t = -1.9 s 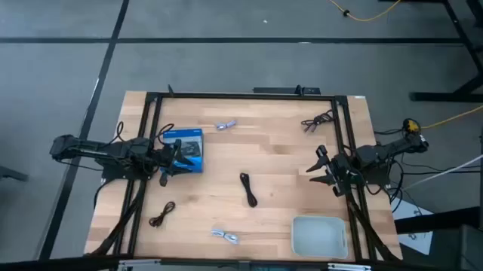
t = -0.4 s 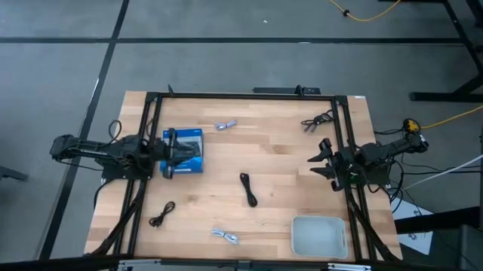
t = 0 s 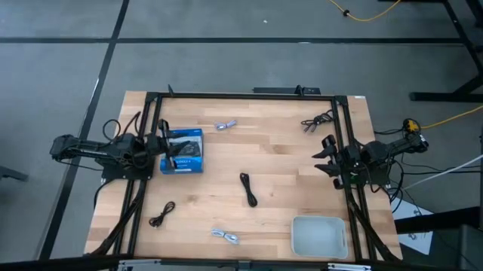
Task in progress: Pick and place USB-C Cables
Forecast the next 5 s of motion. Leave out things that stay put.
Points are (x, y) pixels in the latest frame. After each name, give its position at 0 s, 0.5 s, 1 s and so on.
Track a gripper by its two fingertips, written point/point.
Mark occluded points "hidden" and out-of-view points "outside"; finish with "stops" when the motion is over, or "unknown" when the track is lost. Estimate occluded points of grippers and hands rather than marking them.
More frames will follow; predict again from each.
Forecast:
robot's left gripper: (189, 135)/(191, 141) (183, 132)/(184, 139) (208, 118)/(211, 125) (219, 104)/(222, 110) (224, 106)/(227, 111) (230, 121)/(232, 125) (235, 135)/(235, 140) (241, 144)/(241, 150) (238, 148)/(239, 153) (236, 144)/(237, 150) (236, 144)/(237, 150)
robot's right gripper: (315, 166)/(312, 157) (319, 155)/(317, 146) (320, 145)/(320, 137) (313, 120)/(318, 114) (302, 120)/(307, 115) (295, 132)/(299, 128) (292, 132)/(295, 127) (287, 135)/(290, 130) stops

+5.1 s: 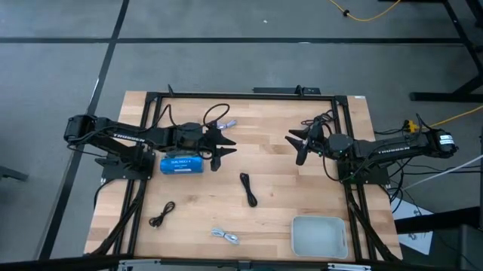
robot's left gripper: (236, 144)/(237, 150) (236, 144)/(237, 150) (236, 144)/(237, 150) (236, 144)/(237, 150) (236, 144)/(237, 150) (236, 144)/(237, 150) (236, 144)/(237, 150) (233, 146)/(234, 151) (224, 163)/(226, 168) (219, 180)/(220, 186) (217, 185)/(218, 191)
robot's right gripper: (285, 137)/(288, 131) (284, 130)/(287, 124) (288, 119)/(294, 114) (285, 130)/(289, 126) (287, 140)/(291, 135) (296, 142)/(301, 137) (273, 155)/(276, 150) (250, 170)/(253, 164) (247, 191)/(251, 185) (244, 195)/(249, 189) (253, 192)/(257, 187)

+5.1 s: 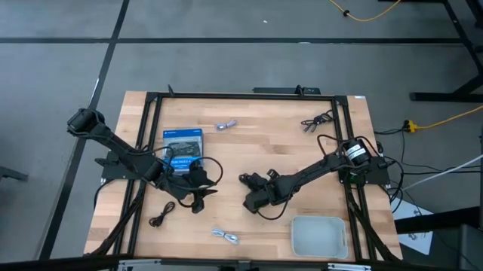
thick black bundled cable: (250, 188) (261, 182) (292, 204) (313, 236) (318, 244) (315, 238) stops
robot's left gripper: (217, 185)/(218, 191) (219, 179)/(220, 185) (220, 177)/(221, 182) (220, 177)/(221, 182) (220, 177)/(221, 182) (220, 177)/(221, 182) (220, 177)/(221, 182) (220, 175)/(221, 181) (220, 170)/(222, 176) (197, 185)/(197, 191) (175, 203)/(177, 208)
robot's right gripper: (254, 191)/(257, 188) (272, 179)/(273, 176) (301, 207)/(303, 203) (320, 244)/(321, 240) (326, 250)/(327, 246) (324, 246)/(326, 236) (321, 238)/(324, 228) (300, 210)/(303, 199) (310, 170)/(314, 162) stops

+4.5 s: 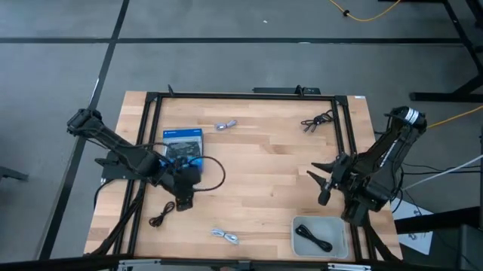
thin black looped cable: (162, 215) hidden hidden hidden hidden hidden hidden hidden hidden (279, 192) (296, 210)
robot's left gripper: (197, 185)/(197, 191) (175, 203)/(177, 208) (169, 206)/(171, 211) (164, 210)/(166, 216) (160, 213)/(164, 217) (162, 213)/(166, 218) (161, 213)/(164, 218) (183, 206)/(184, 206) (238, 183)/(239, 184) (284, 194)/(284, 195) (300, 205)/(299, 206)

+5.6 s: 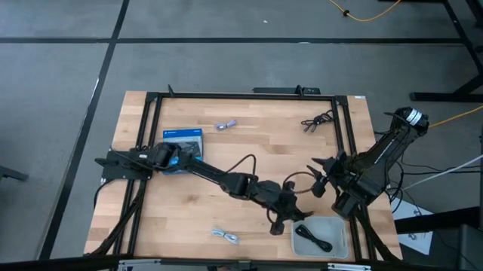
thin black looped cable: (302, 215) (297, 191) (300, 187) (300, 190) (301, 188) (307, 210) (323, 231) (324, 235) (319, 234) stops
robot's left gripper: (305, 218)/(304, 219) (299, 193)/(299, 194) (301, 188)/(301, 189) (300, 192)/(300, 193) (298, 187)/(297, 192) (269, 166)/(269, 171) (245, 155)/(245, 160) (238, 153)/(239, 158) (235, 152)/(236, 157) (220, 172)/(219, 177) (239, 217)/(238, 223)
robot's right gripper: (308, 166)/(312, 159) (310, 172)/(314, 166) (306, 188)/(309, 180) (302, 194)/(303, 185) (300, 188)/(300, 188) (301, 199)/(301, 199) (321, 228)/(321, 228) (326, 236)/(326, 232) (326, 236)/(327, 232) (301, 206)/(301, 201) (301, 181)/(302, 176)

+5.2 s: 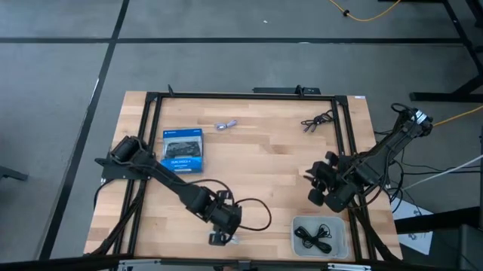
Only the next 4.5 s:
white bundled cable: (225, 236) (225, 236) hidden hidden hidden (279, 193) (280, 191) stops
robot's left gripper: (231, 219)/(231, 224) (233, 228)/(231, 233) (227, 236)/(225, 241) (228, 231)/(228, 233) (247, 206)/(247, 207) (283, 193)/(283, 194) (283, 193)/(283, 193) (283, 192)/(282, 193) (284, 192)/(284, 193) (284, 184)/(283, 188)
robot's right gripper: (304, 177)/(306, 172) (304, 174)/(306, 170) (304, 174)/(306, 170) (304, 175)/(306, 171) (304, 176)/(306, 171) (297, 178)/(299, 173) (290, 188)/(290, 183) (291, 199)/(291, 191) (285, 193)/(285, 183) (282, 186)/(282, 185)

